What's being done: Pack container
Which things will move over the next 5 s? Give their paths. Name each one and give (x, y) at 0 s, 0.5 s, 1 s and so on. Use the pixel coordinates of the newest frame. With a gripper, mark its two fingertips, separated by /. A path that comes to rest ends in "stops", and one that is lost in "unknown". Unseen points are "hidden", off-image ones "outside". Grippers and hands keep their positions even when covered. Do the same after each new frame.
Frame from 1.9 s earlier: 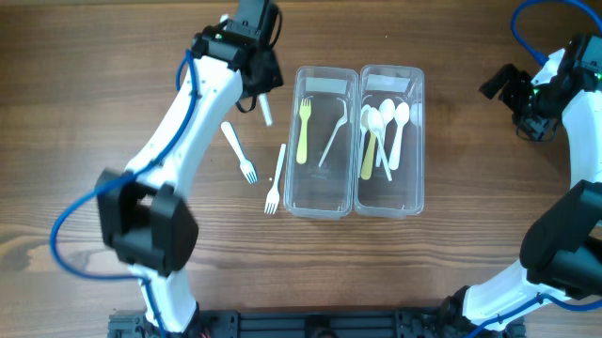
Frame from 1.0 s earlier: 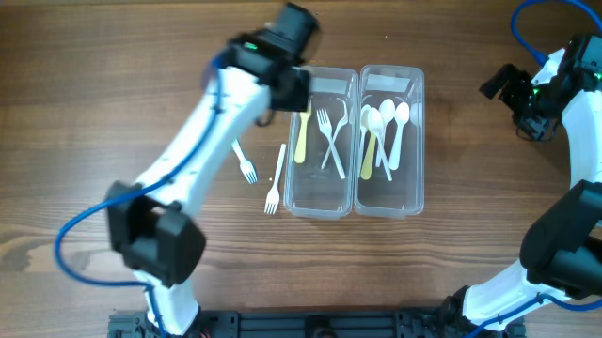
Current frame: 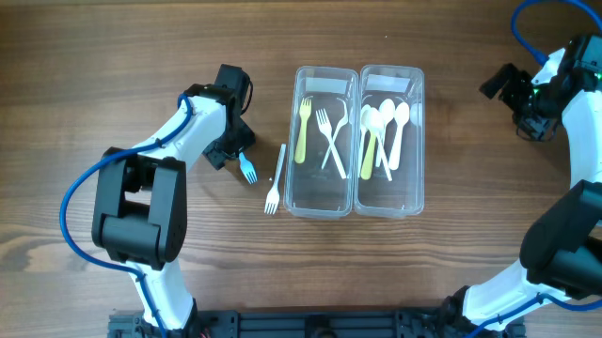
white plastic fork: (330, 142) (330, 142) (330, 142) (330, 142) (330, 143) (330, 145) (339, 146) stops
light blue plastic fork: (240, 154) (241, 155) (242, 140) (290, 130) (317, 138) (309, 151) (320, 154) stops
clear plastic container of forks: (322, 142) (322, 142) (322, 142) (322, 142) (322, 142) (322, 142) (335, 144) stops
clear plastic container of spoons: (390, 141) (390, 141) (390, 141) (390, 141) (390, 141) (390, 141) (402, 141) (407, 142) stops
robot's left gripper: (221, 160)/(241, 146) (233, 154)/(246, 146) (236, 153)/(237, 153) (303, 102)/(304, 102) (315, 120)/(340, 127) (249, 116)/(266, 116) (266, 161)/(285, 164) (275, 175)/(289, 178) (274, 166)/(278, 167) (307, 109)/(308, 109) (287, 123)/(303, 124)

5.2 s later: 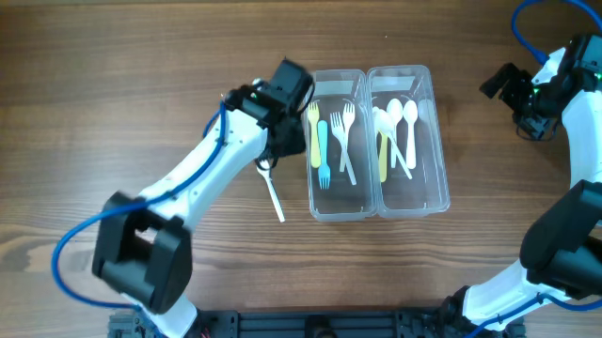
white plastic fork: (342, 146) (342, 146) (342, 146) (342, 146) (342, 146) (341, 146) (336, 146) (330, 146) (329, 146) stops
light blue plastic fork: (324, 155) (324, 155) (324, 155) (324, 155) (324, 155) (322, 155) (313, 156) (307, 157) (306, 156) (301, 153) (301, 153)
white plastic fork: (271, 189) (271, 189) (271, 189) (273, 175) (303, 127) (326, 152) (318, 153) (312, 155) (311, 154) (306, 152) (306, 152)
clear plastic container of forks: (340, 145) (340, 145) (340, 145) (340, 145) (340, 145) (338, 145) (329, 145) (323, 146) (321, 145) (312, 144) (312, 144)
clear plastic container of spoons: (407, 142) (407, 142) (407, 142) (407, 142) (407, 142) (405, 142) (395, 142) (389, 143) (388, 143) (380, 146) (381, 146)
robot's left gripper: (272, 151)/(294, 147) (271, 181)/(286, 173) (259, 191)/(275, 185) (266, 181)/(267, 181) (321, 99)/(321, 99) (313, 117)/(339, 120) (214, 94)/(240, 85) (236, 114)/(257, 109) (256, 113)/(282, 109) (257, 106)/(281, 104) (191, 52)/(220, 44)
robot's right gripper: (482, 88)/(514, 116) (482, 88)/(514, 116) (482, 88)/(514, 116) (482, 88)/(514, 116) (482, 88)/(514, 116) (470, 100)/(484, 111) (416, 113)/(416, 113) (422, 119)/(423, 119) (429, 157)/(429, 157) (413, 141)/(413, 141) (473, 5)/(473, 5)

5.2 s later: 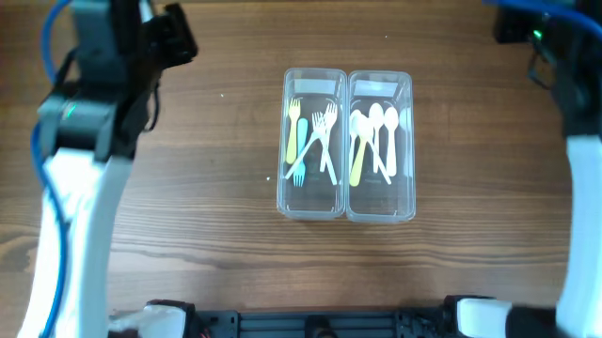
robot's left gripper: (140, 26)/(181, 16) (91, 54)/(160, 36) stops
robot's right gripper: outside outside outside outside (535, 1)/outside (497, 79)/(581, 69) (462, 153)/(531, 145) (440, 175)/(499, 167) (428, 176)/(482, 168) (422, 179)/(475, 169) (421, 179)/(474, 169)

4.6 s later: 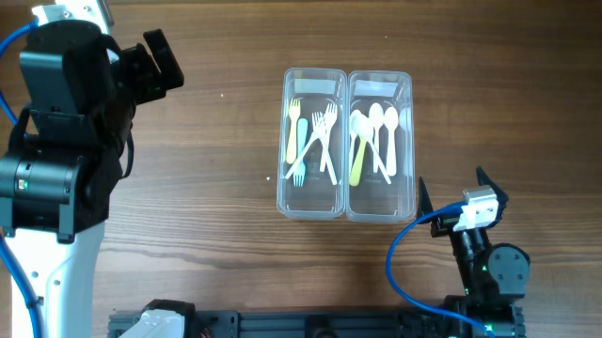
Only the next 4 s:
robot's left gripper: (92, 58)/(160, 40) (92, 58)/(160, 40) (98, 86)/(165, 70) (86, 116)/(153, 100) (119, 171)/(175, 158) (135, 196)/(186, 185) (142, 204)/(190, 192) (148, 210)/(195, 198) (149, 210)/(195, 198)

